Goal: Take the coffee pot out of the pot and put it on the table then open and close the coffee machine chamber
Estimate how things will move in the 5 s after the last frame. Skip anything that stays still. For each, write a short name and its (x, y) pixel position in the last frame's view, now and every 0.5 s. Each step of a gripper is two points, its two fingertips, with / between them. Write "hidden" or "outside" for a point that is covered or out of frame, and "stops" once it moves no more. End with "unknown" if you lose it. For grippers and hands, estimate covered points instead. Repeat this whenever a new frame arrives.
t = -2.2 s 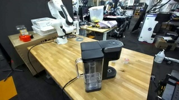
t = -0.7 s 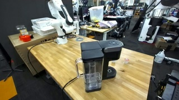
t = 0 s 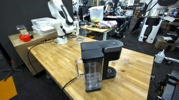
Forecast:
gripper: (145, 39)/(144, 41) (139, 40)/(137, 42) (138, 40)/(136, 42) (139, 39)/(137, 42) (133, 42)/(131, 45) (132, 43)/(129, 47) (132, 43)/(129, 47) (129, 41)/(127, 44) (124, 42)/(121, 45) (120, 41)/(117, 44) (120, 41)/(117, 44)

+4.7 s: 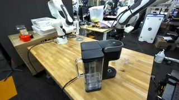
gripper: (120, 41)/(117, 44) (120, 42)/(117, 44) (120, 44)/(117, 47) (118, 45)/(115, 48) (117, 46)/(114, 49) (116, 47)/(112, 50) (116, 49)/(113, 51) stops

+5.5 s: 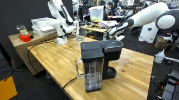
white coffee pod with green lid: hidden hidden hidden hidden hidden (125, 49) (128, 52) (126, 55) (121, 56) (119, 58) (119, 58)
gripper: (116, 49)/(113, 52) (115, 51)/(113, 52) (114, 50)/(113, 51) (114, 45)/(112, 47) (118, 43)/(116, 44) (126, 47)/(124, 48) (130, 51)/(128, 53) (127, 53)/(126, 55) (122, 55)/(121, 56) (120, 56)/(119, 57) (121, 56)/(119, 58)

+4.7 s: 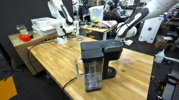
gripper: (120, 56)/(118, 58) (122, 55)/(120, 57) (123, 53)/(120, 55) (123, 48)/(121, 51) (127, 46)/(125, 48) (129, 40)/(127, 43) (130, 39)/(127, 42) (128, 41)/(125, 42) (131, 42)/(126, 41) (128, 41)/(123, 38) (127, 41)/(123, 38)

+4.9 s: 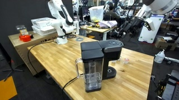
gripper: (127, 41)/(123, 38) (128, 41)/(123, 38) (130, 43)/(125, 38) (133, 45)/(128, 40) (130, 46)/(126, 42) (127, 46)/(125, 44) (124, 46)/(124, 46) (123, 47)/(123, 47) (121, 46)/(121, 46) (119, 44)/(119, 44) (119, 45)/(119, 45)

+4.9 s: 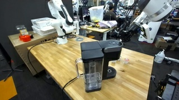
black coffee machine: (99, 64) (99, 64) (99, 64) (99, 64) (99, 64) (99, 64) (98, 63) (97, 63) (97, 62) (96, 62) (96, 61)
gripper: (119, 44)/(119, 44) (119, 46)/(119, 46) (119, 46)/(119, 46) (120, 46)/(120, 46) (120, 46)/(120, 46) (119, 45)/(119, 45) (118, 43)/(118, 43) (117, 41)/(117, 41) (116, 39)/(116, 39) (115, 37)/(115, 37) (112, 38)/(112, 38)

